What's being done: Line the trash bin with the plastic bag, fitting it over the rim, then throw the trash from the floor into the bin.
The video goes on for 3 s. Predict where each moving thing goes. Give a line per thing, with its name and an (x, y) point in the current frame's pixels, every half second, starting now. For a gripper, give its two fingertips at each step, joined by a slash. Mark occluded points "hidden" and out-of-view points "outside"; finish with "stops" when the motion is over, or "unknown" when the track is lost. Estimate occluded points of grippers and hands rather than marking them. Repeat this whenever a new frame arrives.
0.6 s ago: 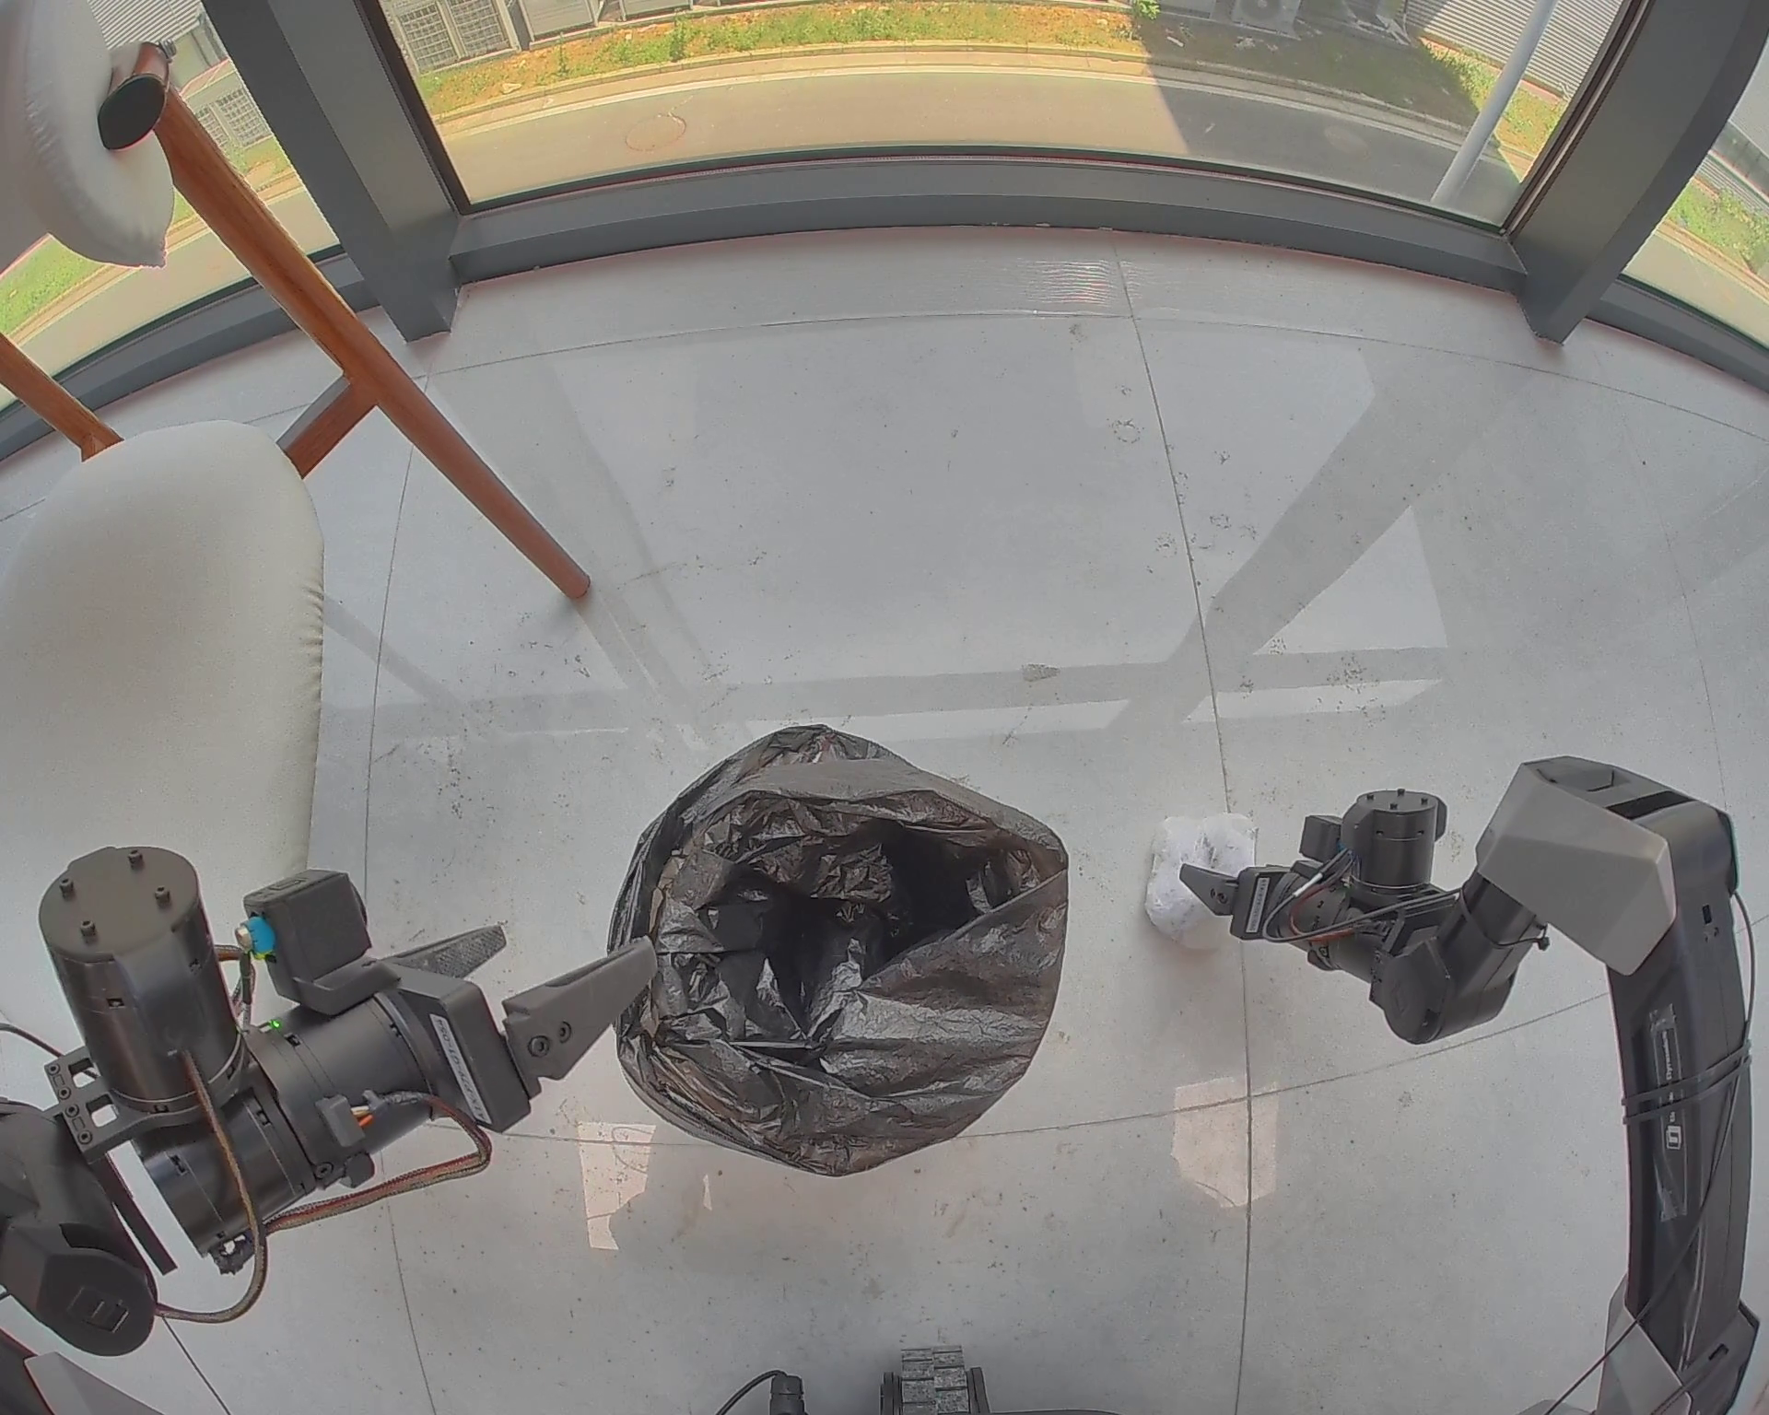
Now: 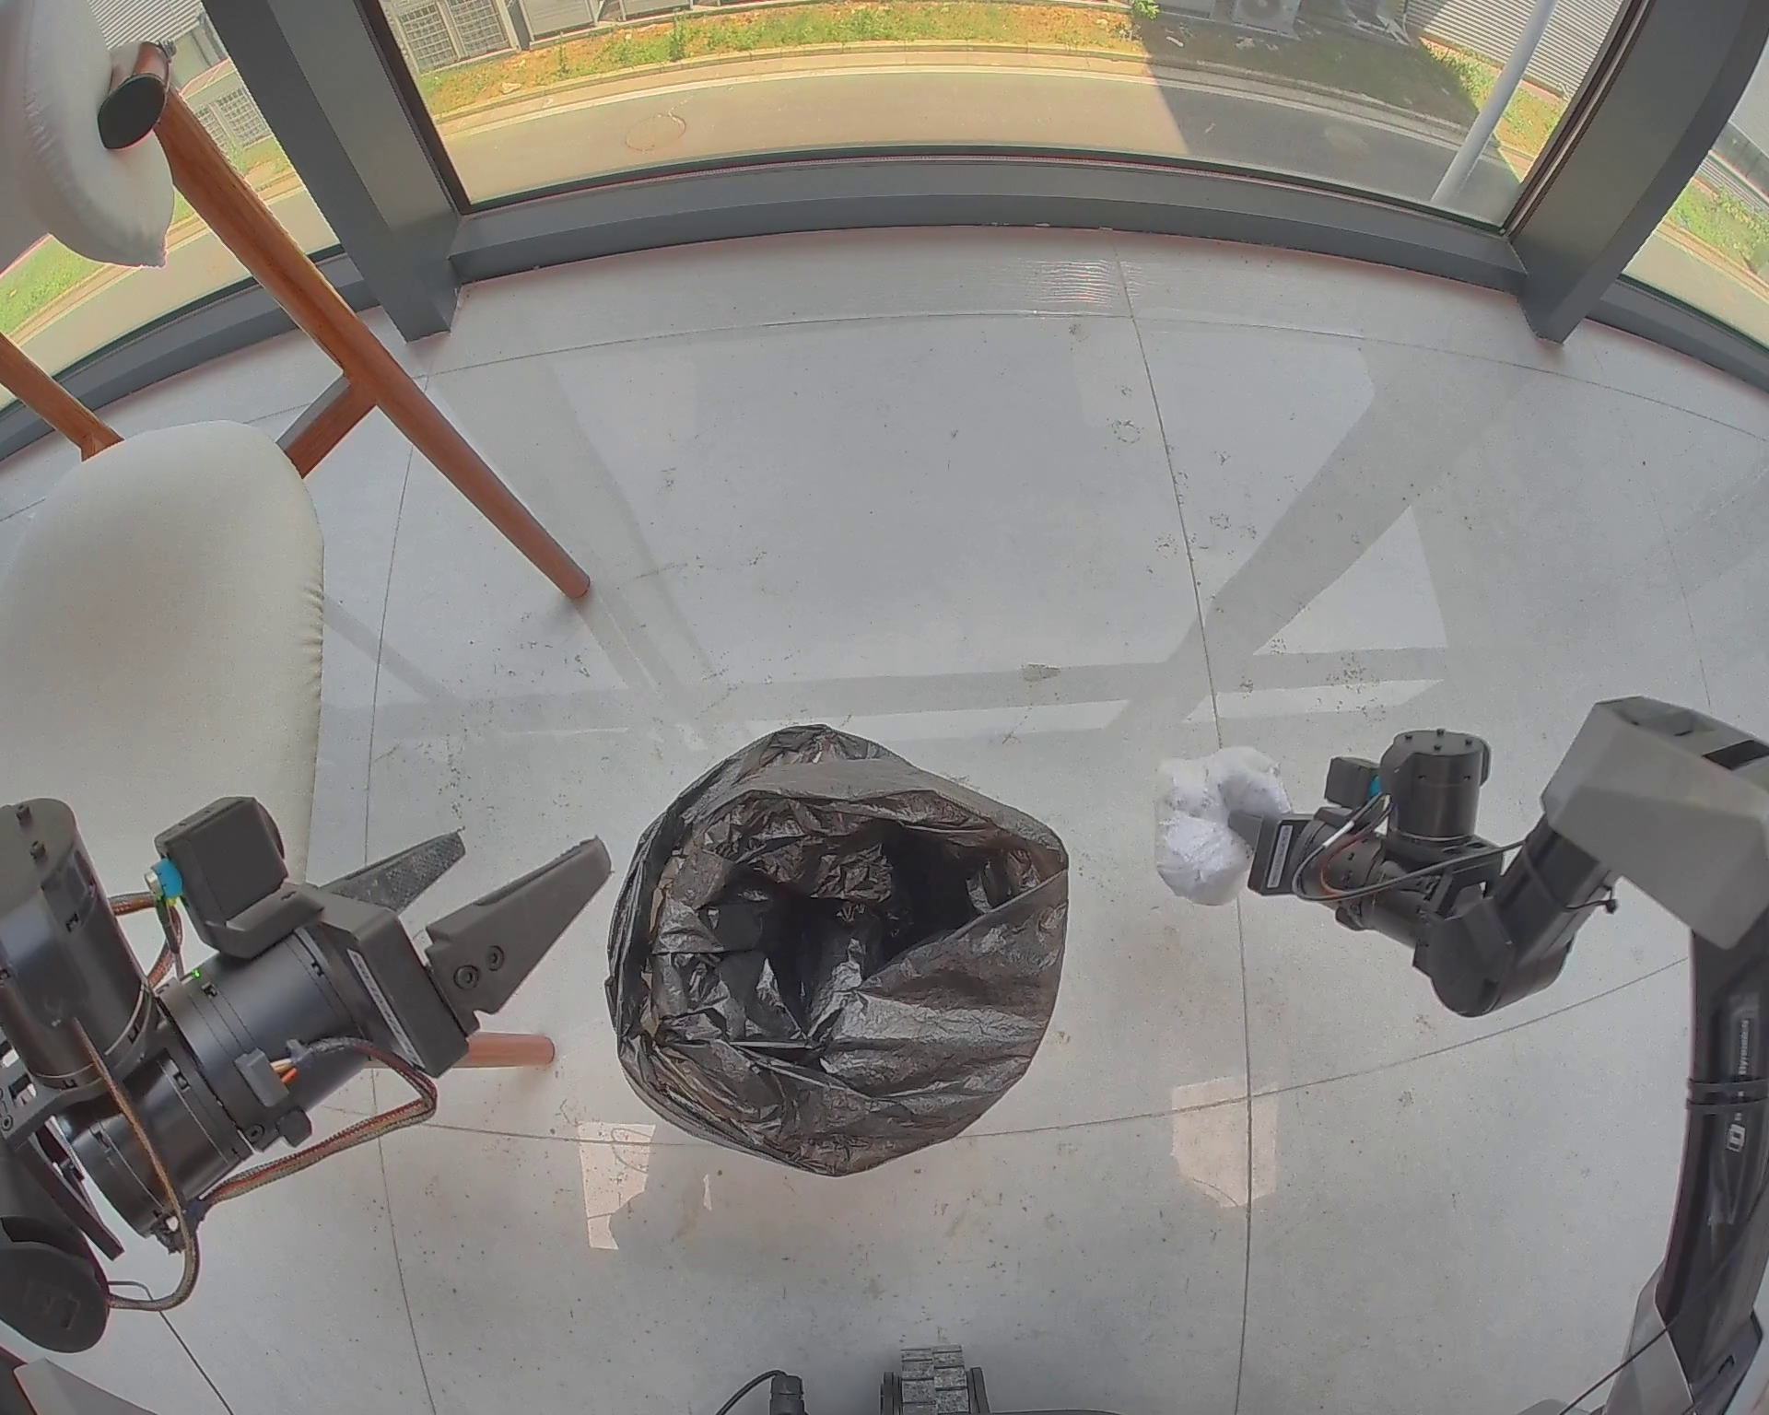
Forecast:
crumpled white tissue: (1219, 824) (1059, 852) (900, 881) (860, 912) (851, 937) stops
robot's left gripper: (451, 846)/(590, 849) (379, 727)/(515, 732) (290, 638)/(413, 625) (229, 620)/(342, 594) (90, 748)/(184, 730) (73, 1083)/(177, 1124) (100, 1198)/(231, 1267)
robot's right gripper: (1232, 825)/(1240, 825) (1136, 827)/(1144, 825) (920, 879)/(937, 871) (996, 817)/(1120, 783) (1517, 746)/(1597, 763) (1650, 1013)/(1732, 975) (1659, 1181)/(1753, 1122)

